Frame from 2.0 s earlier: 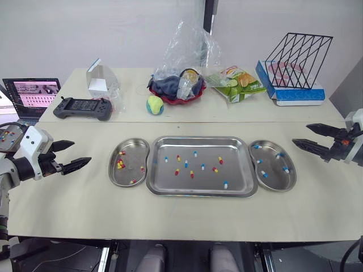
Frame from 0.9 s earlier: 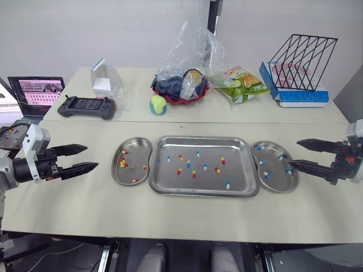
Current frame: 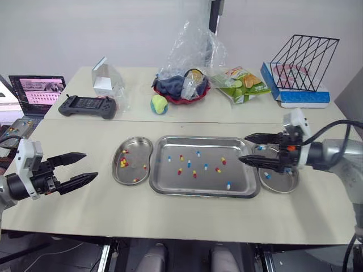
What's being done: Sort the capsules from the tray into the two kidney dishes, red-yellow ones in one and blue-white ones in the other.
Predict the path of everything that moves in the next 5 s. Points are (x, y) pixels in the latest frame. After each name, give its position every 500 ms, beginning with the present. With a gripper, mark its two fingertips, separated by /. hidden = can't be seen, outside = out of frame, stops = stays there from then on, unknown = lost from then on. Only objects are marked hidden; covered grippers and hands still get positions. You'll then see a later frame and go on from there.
left gripper: (87, 155)/(98, 173) (86, 164)/(101, 180) (84, 165)/(101, 181) (83, 163)/(100, 178) (82, 160)/(100, 175) (82, 157)/(100, 173) (84, 155)/(101, 171) (84, 156)/(102, 172) (88, 155)/(105, 172) (96, 151)/(110, 169) (104, 150)/(116, 169)
right gripper: (244, 138)/(238, 158) (184, 139)/(174, 160) (164, 148)/(158, 163) (162, 152)/(158, 163) (162, 154)/(160, 161) (162, 155)/(161, 160) (163, 151)/(159, 161) (163, 156)/(160, 163) (180, 149)/(179, 152) (210, 132)/(209, 134) (263, 154)/(262, 155)

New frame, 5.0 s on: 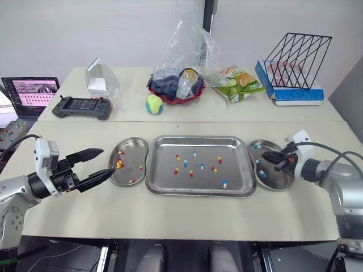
blue-white capsule: hidden (263, 169) (262, 171) (263, 172) (265, 173) (266, 174) stops
red-yellow capsule: (176, 171) (178, 171) (178, 171) (179, 171) (181, 171) (182, 171) hidden hidden (185, 171) hidden hidden
red-yellow capsule: (178, 158) (180, 158) (180, 158) (181, 158) (183, 158) (184, 158) stops
blue-white capsule: (185, 163) (188, 163) (188, 164) (189, 163) (190, 164) (192, 164) stops
blue-white capsule: (202, 167) (204, 167) (204, 167) (205, 167) (207, 167) (208, 167) stops
red-yellow capsule: (191, 174) (194, 174) (194, 174) (194, 174) (196, 174) (197, 174) stops
red-yellow capsule: (214, 169) (217, 169) (217, 169) (218, 170) (219, 170) (220, 171) stops
left gripper: (104, 150)/(116, 169) (101, 151)/(113, 168) (78, 155)/(93, 169) (76, 150)/(92, 163) (113, 139)/(126, 154) (167, 146)/(175, 163) (182, 160)/(187, 169) (183, 163)/(188, 170) (186, 166)/(191, 173) (186, 164)/(188, 167) (175, 144)/(175, 146)
right gripper: (263, 154)/(262, 155) (282, 148)/(270, 157) (324, 153)/(306, 160) (326, 157)/(308, 166) (305, 162)/(293, 178) (298, 169)/(287, 191) (298, 172)/(286, 194) (298, 171)/(285, 193) (299, 170)/(284, 190) (297, 167)/(283, 188) (293, 163)/(279, 183)

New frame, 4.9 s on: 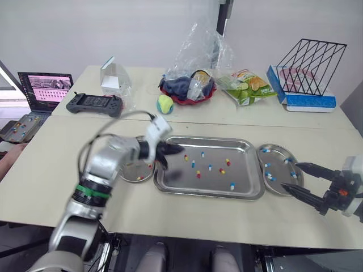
left gripper: (184, 147)/(184, 149) (138, 133)/(139, 134) (136, 139)/(143, 147) (90, 139)/(106, 147) (55, 146)/(75, 153) (53, 157)/(73, 165) (77, 142)/(94, 153) (127, 126)/(139, 143) (163, 140)/(169, 159) (180, 149)/(185, 166) (185, 153)/(189, 166)
right gripper: (294, 164)/(281, 184) (286, 160)/(273, 180) (284, 159)/(271, 179) (292, 159)/(278, 177) (302, 157)/(286, 173) (306, 155)/(289, 170) (304, 156)/(287, 171) (303, 157)/(286, 173) (305, 156)/(286, 172) (307, 157)/(287, 173) (309, 160)/(288, 175)

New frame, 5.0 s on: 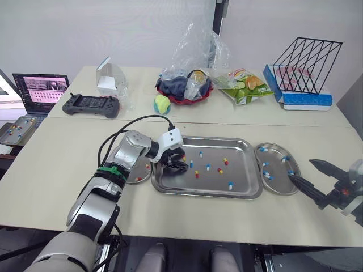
red-yellow capsule: (184, 158) (184, 158) hidden hidden hidden (141, 158) stops
left gripper: (185, 153)/(189, 166) (186, 154)/(189, 162) (185, 156)/(187, 161) (178, 144)/(179, 146) (149, 141)/(149, 143) (136, 137)/(143, 149) (108, 126)/(121, 142) (64, 137)/(84, 148) (48, 146)/(70, 154) (69, 131)/(88, 144) (114, 134)/(123, 156)
right gripper: (309, 160)/(288, 175) (308, 160)/(287, 175) (304, 159)/(283, 175) (301, 156)/(281, 172) (292, 153)/(274, 169) (289, 151)/(273, 168) (298, 151)/(281, 166) (319, 154)/(298, 162) (331, 156)/(307, 161) (330, 152)/(307, 159) (318, 151)/(296, 162)

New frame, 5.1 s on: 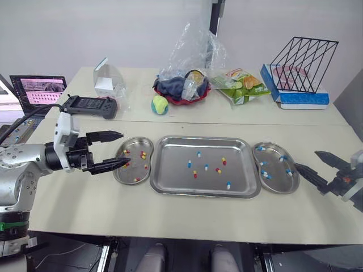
blue-white capsule: (206, 167) (206, 168) (206, 167) (205, 167) hidden hidden (223, 164) (222, 164) hidden hidden hidden
left gripper: (124, 135)/(131, 159) (117, 149)/(125, 173) (103, 161)/(115, 182) (96, 169)/(110, 189) (94, 171)/(109, 191) (94, 171)/(110, 191) (95, 171)/(110, 190) (98, 171)/(112, 190) stops
right gripper: (315, 151)/(294, 163) (258, 141)/(245, 161) (210, 146)/(203, 167) (189, 150)/(184, 170) (186, 153)/(182, 168) (184, 155)/(182, 163) (181, 155)/(181, 158) (191, 148)/(189, 156) (194, 156)/(191, 168) (195, 159)/(193, 169) (195, 160)/(193, 168)

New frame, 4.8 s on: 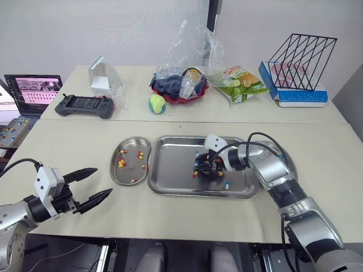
blue-white capsule: (196, 164) (196, 164) (240, 140) hidden hidden (282, 165) (281, 165) (282, 165) (286, 167) (290, 169) (289, 169)
left gripper: (98, 169)/(113, 188) (96, 168)/(111, 188) (98, 167)/(112, 186) (102, 165)/(115, 185) (79, 160)/(96, 177) (62, 157)/(81, 171) (53, 156)/(74, 170) (70, 155)/(89, 170) (125, 154)/(136, 174) (180, 153)/(183, 178) (194, 163)/(196, 177)
right gripper: (195, 159)/(193, 168) (195, 162)/(193, 167) (242, 137)/(240, 141) (275, 157)/(272, 160) (320, 140)/(304, 148) (347, 134)/(325, 143) (350, 143)/(327, 150) (343, 154)/(322, 162) (322, 167)/(306, 180) (302, 179)/(290, 199) (303, 180)/(290, 199)

